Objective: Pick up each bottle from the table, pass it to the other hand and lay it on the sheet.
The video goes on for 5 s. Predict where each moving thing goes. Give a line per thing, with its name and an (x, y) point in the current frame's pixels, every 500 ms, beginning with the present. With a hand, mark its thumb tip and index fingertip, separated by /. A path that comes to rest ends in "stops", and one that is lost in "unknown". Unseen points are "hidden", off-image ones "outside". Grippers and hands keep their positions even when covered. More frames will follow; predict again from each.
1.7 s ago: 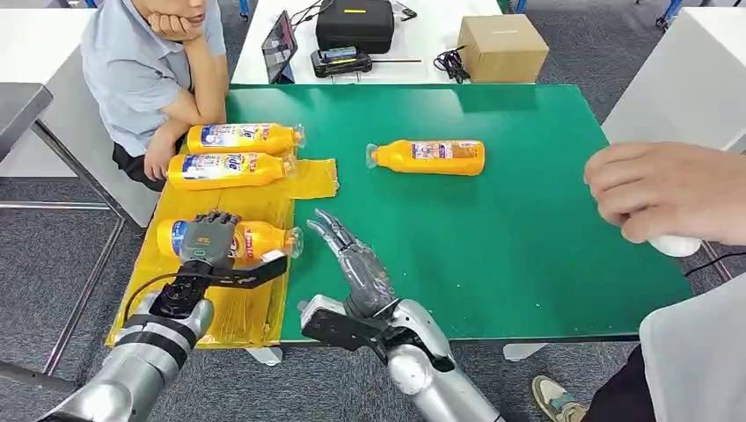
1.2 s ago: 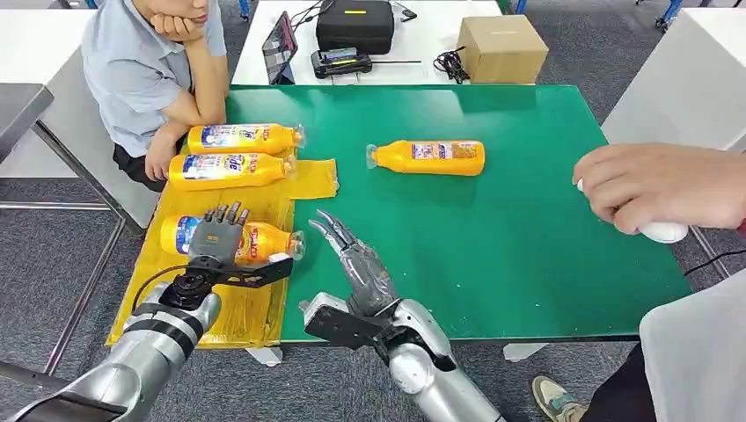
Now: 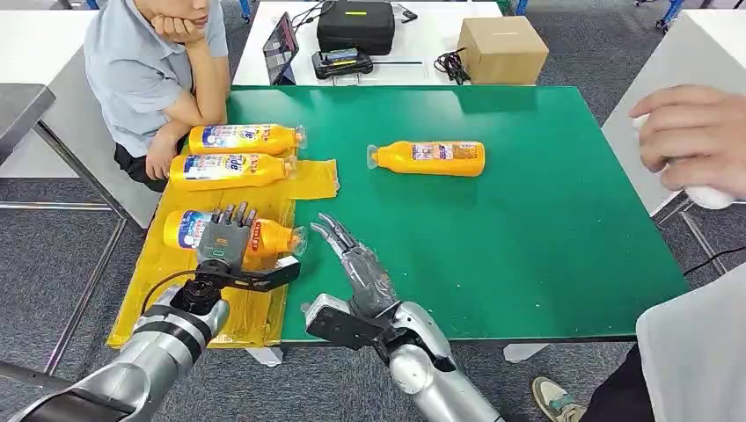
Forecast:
orange detergent bottle: (232, 233) (231, 233) (232, 227) (232, 227) (232, 227) (232, 227) (232, 227) (229, 217) (225, 199) stops
orange detergent bottle: (428, 157) (428, 157) (428, 157) (428, 157) (430, 166) (442, 214) (451, 272) stops
white handheld scanner: (685, 161) (703, 169) (711, 175) hidden hidden hidden hidden hidden hidden hidden hidden
left robot hand: (256, 258)/(255, 209) (260, 257)/(257, 211) (278, 260)/(281, 215) (288, 272)/(293, 212) (268, 263)/(212, 206) (248, 269)/(176, 217) (257, 270)/(181, 213) (269, 271)/(199, 210) (278, 271)/(212, 210) (282, 273)/(221, 212) (287, 274)/(228, 211)
right robot hand: (303, 308)/(310, 225) (304, 308)/(312, 225) (309, 312)/(318, 229) (325, 302)/(340, 224) (407, 285)/(456, 217) (462, 284)/(525, 223) (467, 291)/(515, 230) (452, 297)/(487, 236) (445, 294)/(477, 235) stops
seated person's right hand: (159, 19)/(195, 22) (158, 19)/(194, 22) (156, 16)/(191, 18) (155, 12)/(177, 2) (355, 143)/(372, 142) (386, 209)/(385, 230) (360, 235)/(360, 271) (275, 202)/(271, 233) (253, 133)/(258, 154) (208, 42)/(220, 51) (159, 8)/(182, 3)
seated person's left hand: (174, 163)/(166, 180) (174, 163)/(166, 180) (172, 161)/(164, 178) (171, 160)/(163, 177) (171, 158)/(162, 176) (169, 155)/(157, 173) (168, 152)/(156, 170) (173, 147)/(162, 164) (173, 152)/(163, 171) (173, 160)/(163, 180) (171, 161)/(162, 179)
standing person's hand: (655, 128)/(631, 114) (673, 131)/(647, 117) (680, 138)/(654, 122) outside outside outside outside outside outside outside outside

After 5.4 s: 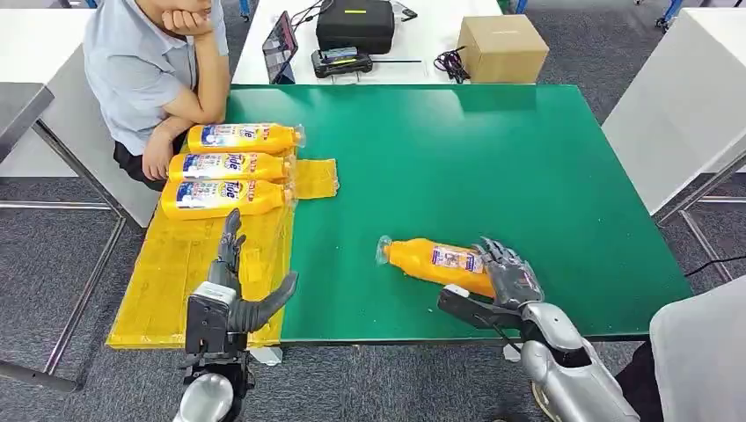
orange detergent bottle: (449, 265) (451, 256) (455, 256) (452, 252) (427, 247) (404, 239) (382, 238) (359, 243) (342, 248) (330, 247) (321, 245)
left robot hand: (294, 273)/(237, 209) (297, 273)/(241, 209) (303, 272)/(248, 205) (307, 267)/(252, 199) (294, 265)/(252, 219) (303, 282)/(275, 243) (322, 292)/(302, 249) (335, 284)/(316, 242) (340, 273)/(317, 236) (339, 269)/(314, 231) (335, 262)/(310, 226)
right robot hand: (448, 293)/(473, 245) (451, 291)/(474, 244) (459, 287)/(477, 247) (462, 287)/(478, 245) (448, 289)/(455, 244) (433, 289)/(436, 235) (416, 288)/(415, 231) (397, 290)/(392, 233) (382, 294)/(375, 237) (373, 294)/(365, 237) (364, 296)/(358, 237)
standing person's hand: outside outside outside outside outside outside (744, 166)/(737, 153) (743, 158)/(732, 143) (743, 142)/(734, 130) (744, 132)/(740, 121) outside

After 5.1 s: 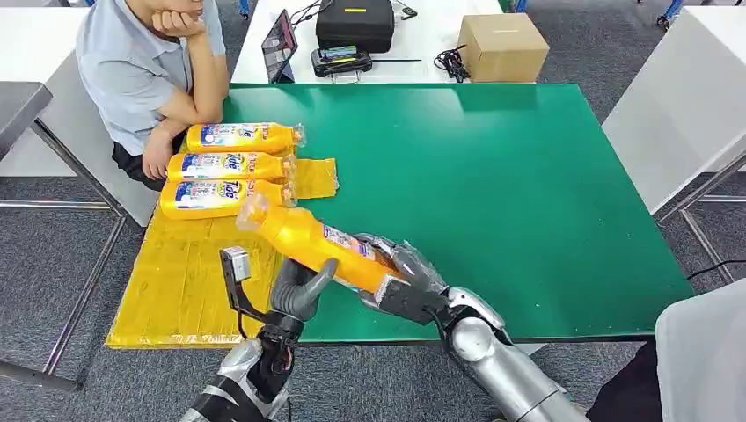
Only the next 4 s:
orange detergent bottle: (319, 245) (312, 239) (284, 225) (242, 214) (251, 232) (235, 244) (240, 244) (245, 245) (248, 245)
white handheld scanner: hidden hidden hidden hidden hidden (716, 200) (722, 205) (728, 209) (732, 212)
left robot hand: (335, 261)/(309, 225) (330, 256)/(297, 216) (309, 246)/(265, 205) (264, 237)/(228, 193) (261, 257)/(252, 205) (251, 263)/(247, 219) (256, 263)/(253, 221) (261, 263)/(260, 223) (263, 263)/(263, 224)
right robot hand: (362, 296)/(357, 237) (367, 315)/(363, 237) (375, 322)/(380, 248) (376, 324)/(385, 252) (376, 328)/(383, 256) (374, 331)/(380, 256) stops
standing person's hand: outside outside outside outside outside (695, 185)/(670, 171) (713, 200)/(688, 183) (732, 215)/(707, 195) (742, 224)/(718, 203)

